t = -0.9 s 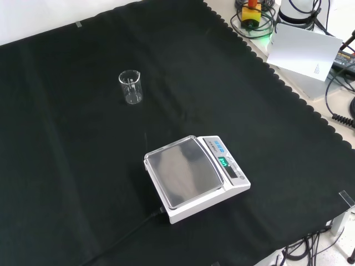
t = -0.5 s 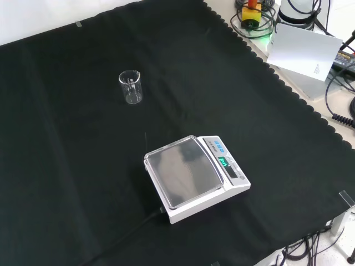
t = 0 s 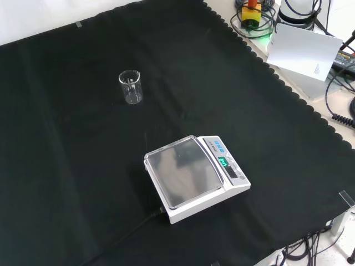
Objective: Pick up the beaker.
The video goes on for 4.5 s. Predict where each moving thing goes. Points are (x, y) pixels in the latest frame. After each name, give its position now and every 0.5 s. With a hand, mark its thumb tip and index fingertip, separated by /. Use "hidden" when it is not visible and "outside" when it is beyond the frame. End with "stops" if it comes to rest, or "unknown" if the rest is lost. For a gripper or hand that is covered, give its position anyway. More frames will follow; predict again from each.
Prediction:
white five-fingered robot hand: outside (177, 21)/(131, 0) (151, 51)/(101, 30) (151, 64)/(104, 44) (150, 74)/(105, 56) (148, 79)/(104, 64) (141, 83)/(100, 68) (135, 89)/(94, 74) (135, 98)/(94, 84) (139, 95)/(105, 92)

